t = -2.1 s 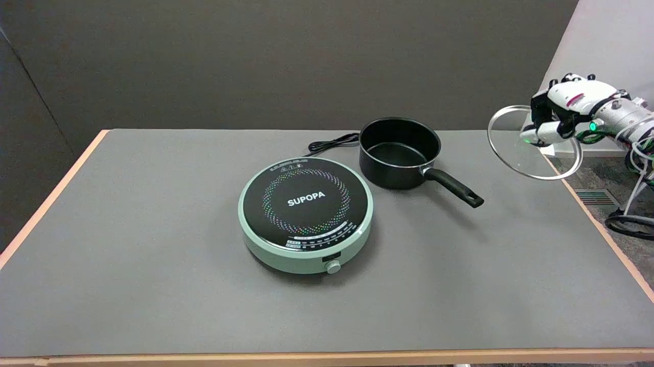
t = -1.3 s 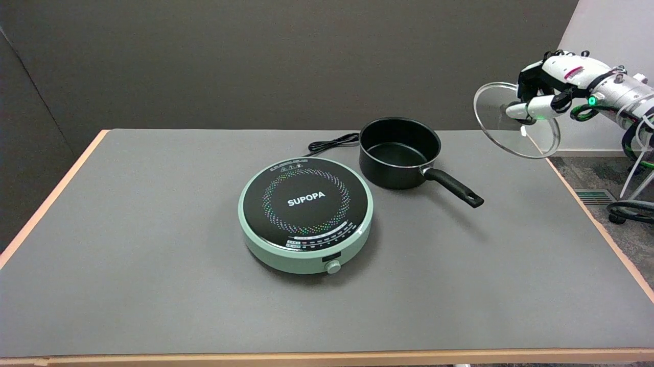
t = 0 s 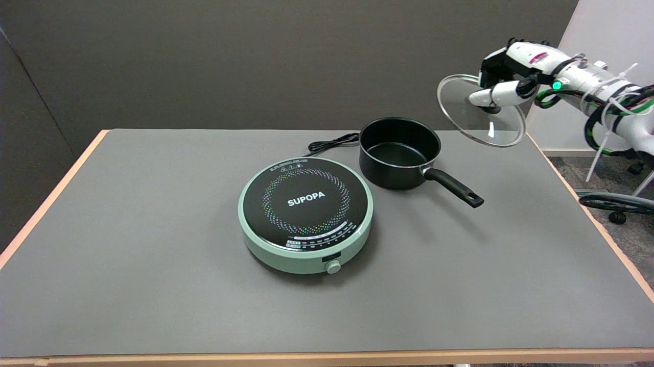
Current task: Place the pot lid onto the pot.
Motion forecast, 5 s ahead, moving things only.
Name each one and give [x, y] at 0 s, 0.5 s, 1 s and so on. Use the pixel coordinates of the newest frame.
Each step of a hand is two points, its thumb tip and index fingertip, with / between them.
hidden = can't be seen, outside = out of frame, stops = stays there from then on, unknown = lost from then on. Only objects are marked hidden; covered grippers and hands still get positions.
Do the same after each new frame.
glass pot lid: [482, 110] [442, 112] [413, 118] [404, 123] [400, 128] [400, 133] [404, 137] stops
white robot hand: [471, 99]/[485, 89] [431, 101]/[443, 91] [402, 109]/[412, 98] [392, 116]/[400, 104] [388, 121]/[395, 110] [388, 127]/[395, 115] [391, 132]/[398, 120] [388, 133]/[394, 121] stops

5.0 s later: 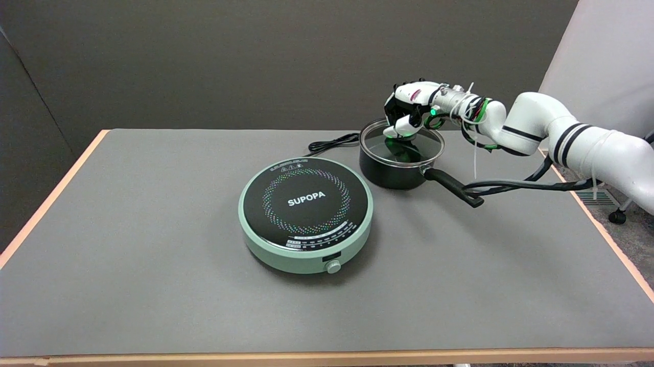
robot's hand: [404, 121] [403, 120] [399, 117] [400, 118] [402, 117] [403, 117] [402, 122] [401, 124] [399, 119] [394, 117] [389, 114]

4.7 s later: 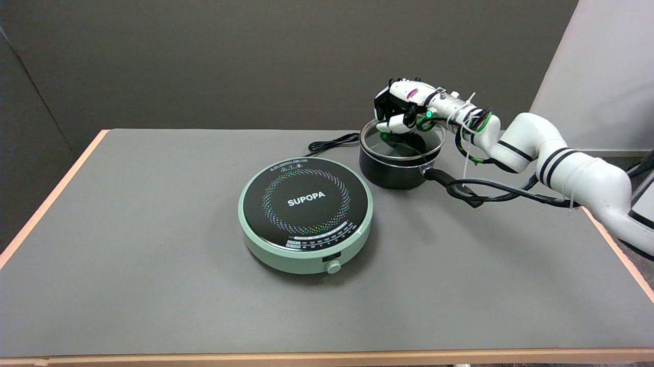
white robot hand: [378, 127]/[380, 118] [380, 126]/[381, 118] [379, 127]/[379, 117] [373, 131]/[369, 115] [369, 120]/[371, 91] [377, 109]/[381, 74] [398, 119]/[399, 83] [412, 126]/[411, 92] [419, 129]/[416, 101] [439, 133]/[440, 105] [461, 131]/[463, 104]

